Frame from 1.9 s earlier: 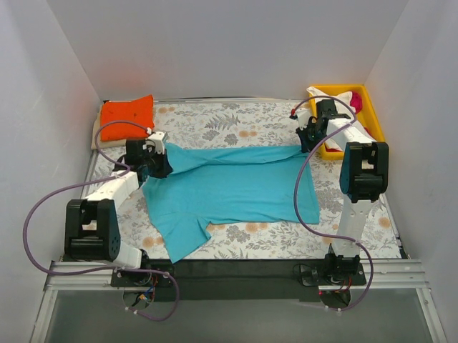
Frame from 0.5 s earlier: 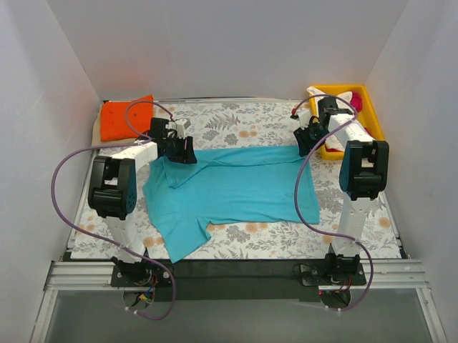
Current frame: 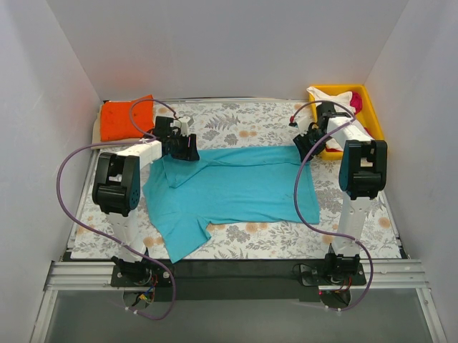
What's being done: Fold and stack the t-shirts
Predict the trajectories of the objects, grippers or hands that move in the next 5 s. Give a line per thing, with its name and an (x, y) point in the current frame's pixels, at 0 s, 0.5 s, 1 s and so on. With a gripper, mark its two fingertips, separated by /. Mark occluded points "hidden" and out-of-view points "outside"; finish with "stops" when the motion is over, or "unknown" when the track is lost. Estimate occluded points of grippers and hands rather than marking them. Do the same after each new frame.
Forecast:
robot's left gripper: (190, 156)/(199, 158) (189, 155)/(199, 157) (192, 153)/(201, 155) (196, 161)/(198, 161) (198, 163)/(200, 163) (203, 181)/(210, 183) (185, 162)/(193, 163) (166, 160)/(174, 160) (162, 151)/(171, 149) (167, 161)/(169, 161) (161, 174)/(164, 173)
robot's right gripper: (303, 162)/(309, 157) (302, 164)/(308, 158) (303, 164)/(309, 159) (303, 165)/(309, 159) (303, 165)/(309, 160) (303, 165)/(309, 160) (304, 164)/(307, 160) (306, 163)/(306, 162) (307, 167)/(307, 167) stops

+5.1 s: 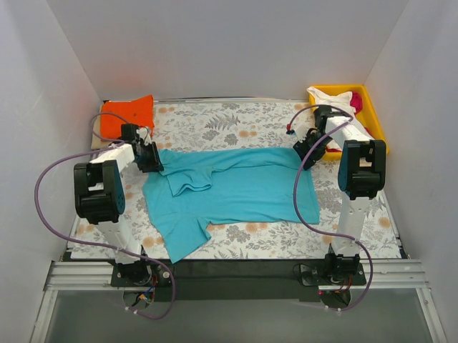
robot's left gripper: (158, 170)/(164, 168) (153, 147)/(162, 145) (156, 152)/(158, 152) (157, 140)/(166, 139) (211, 148)/(218, 151) (207, 157)/(214, 161) (207, 162)/(209, 163) (203, 159)/(205, 160) (202, 159)/(204, 160) (201, 162)/(205, 164) (187, 140)/(192, 142)
robot's right gripper: (305, 169)/(309, 164) (300, 143)/(303, 140) (296, 152)/(298, 150) (292, 151)/(296, 147) (284, 159)/(287, 155) (286, 166)/(289, 163) (288, 165)/(289, 164) (290, 165)/(290, 165) (292, 161)/(292, 161) (291, 167)/(294, 162) (289, 148)/(290, 147)

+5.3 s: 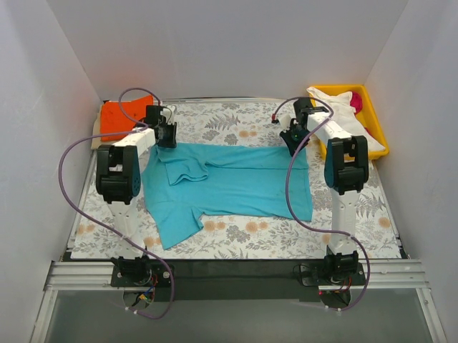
turquoise t-shirt: (222, 186) (222, 177) (223, 174) (223, 174) (223, 174) (223, 174) (223, 174) (223, 174) (224, 175) (226, 170) (226, 163)
robot's left gripper: (172, 145)/(177, 145) (170, 136)/(177, 136) (169, 133)/(177, 137) (160, 193)/(167, 198) (156, 196)/(164, 201) (155, 202)/(160, 206) (154, 192)/(161, 198) (157, 203)/(161, 207) (152, 203)/(153, 205) (153, 178)/(155, 179) (157, 159)/(158, 159)
robot's right gripper: (292, 156)/(293, 155) (290, 144)/(297, 138) (297, 156)/(302, 148) (305, 201)/(310, 192) (304, 208)/(308, 200) (305, 206)/(308, 201) (308, 202)/(308, 201) (308, 202)/(308, 201) (312, 205)/(312, 204) (311, 180)/(311, 180) (307, 164)/(308, 164)

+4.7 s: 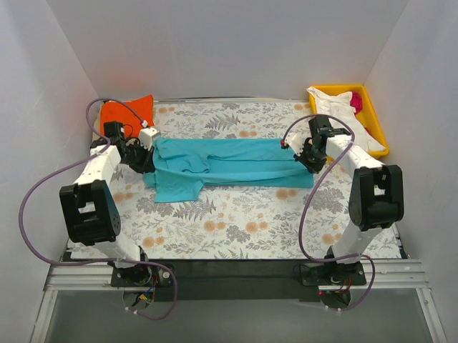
robot's left gripper: (154, 169)/(156, 170) (158, 158)/(160, 159) (157, 157)/(164, 161) (180, 190)/(186, 196) (178, 186)/(182, 190) (182, 162)/(184, 163) (185, 160)/(187, 161) (187, 144)/(188, 145) (179, 144)/(185, 148) (177, 149)/(184, 152) (180, 159)/(187, 162)
robot's right gripper: (310, 172)/(311, 171) (305, 161)/(305, 160) (304, 160)/(308, 153) (302, 167)/(305, 163) (302, 167)/(305, 163) (303, 167)/(306, 163) (302, 168)/(306, 164) (302, 168)/(306, 164) (301, 169)/(305, 164) (301, 169)/(304, 165) (300, 173)/(303, 170)

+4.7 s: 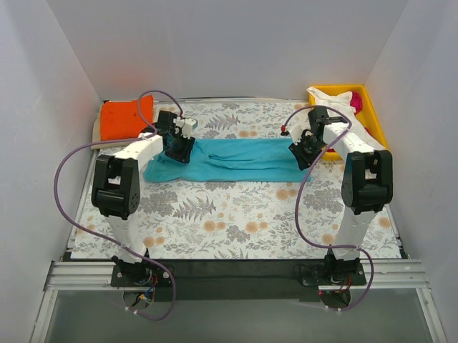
turquoise t-shirt: (228, 160) (228, 160) (228, 160) (228, 160) (228, 160) (228, 160) (228, 160) (229, 162) (231, 167) (237, 177) (243, 172)
robot's left gripper: (181, 158)/(189, 161) (180, 159)/(184, 161) (174, 134)/(182, 137) (200, 140)/(206, 145) (222, 158)/(227, 165) (225, 160)/(226, 161) (222, 155)/(226, 159) (187, 142)/(193, 144) (174, 167)/(180, 167) (178, 164)/(183, 163) (200, 134)/(204, 135)
robot's right gripper: (300, 169)/(303, 166) (300, 174)/(303, 171) (300, 174)/(303, 171) (300, 170)/(304, 166) (300, 169)/(304, 165) (301, 174)/(304, 170) (301, 175)/(304, 172) (294, 158)/(296, 155) (295, 184)/(297, 183) (291, 195)/(292, 193) (290, 198)/(291, 196)

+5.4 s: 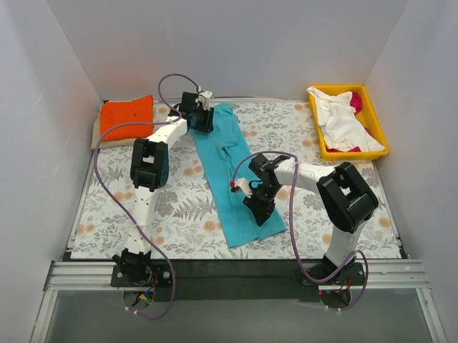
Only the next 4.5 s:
turquoise t-shirt: (235, 178) (233, 179) (232, 180) (230, 181) (230, 181) (230, 181) (230, 181) (229, 181) (228, 175) (228, 164)
robot's left gripper: (207, 127)/(213, 129) (206, 131)/(213, 133) (217, 141)/(223, 143) (217, 140)/(224, 142) (205, 199)/(207, 213) (212, 235)/(209, 249) (215, 241)/(212, 254) (215, 245)/(214, 248) (212, 235)/(212, 237) (213, 193)/(213, 195)
robot's right gripper: (259, 224)/(259, 222) (255, 216)/(256, 213) (246, 225)/(247, 223) (248, 207)/(250, 201) (268, 235)/(264, 217) (260, 250)/(254, 238) (259, 252)/(255, 243) (254, 246)/(254, 245) (253, 233)/(252, 233) (253, 198)/(253, 197)

